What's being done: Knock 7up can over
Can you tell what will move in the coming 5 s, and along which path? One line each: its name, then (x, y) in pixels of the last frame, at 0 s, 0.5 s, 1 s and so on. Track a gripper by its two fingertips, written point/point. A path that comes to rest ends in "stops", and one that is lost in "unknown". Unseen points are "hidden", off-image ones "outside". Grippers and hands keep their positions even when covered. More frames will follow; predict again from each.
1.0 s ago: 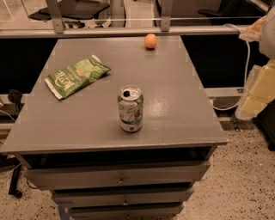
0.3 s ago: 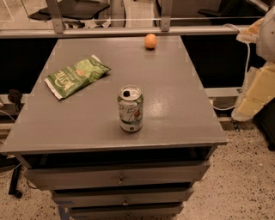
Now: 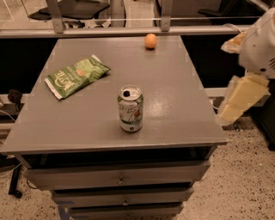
green and white 7up can: (131, 109) (131, 109) (131, 109) (131, 109) (131, 109) (132, 105) (135, 99) (140, 90) (144, 89) (147, 91) (149, 92)
robot gripper: (221, 122)/(222, 48) (188, 129)/(193, 63) (162, 134)/(171, 77) (142, 133)/(153, 83) (124, 127)/(135, 85) (122, 114)/(130, 87) (125, 105)/(130, 82) (132, 99)/(133, 74) (139, 101)/(133, 76) (143, 104)/(134, 80) (145, 107)/(133, 83)

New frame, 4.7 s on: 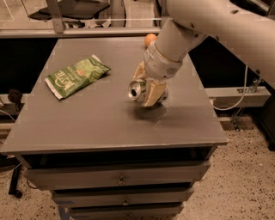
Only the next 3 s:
green and white 7up can: (148, 91) (149, 93) (149, 95) (150, 99) (151, 104) (150, 103) (149, 102)
robot gripper: (144, 105)/(134, 82) (145, 107)/(133, 84) (147, 110)/(133, 86) (155, 116)/(129, 82) (164, 122)/(125, 77) (174, 113)/(142, 65) (188, 94)/(170, 43)

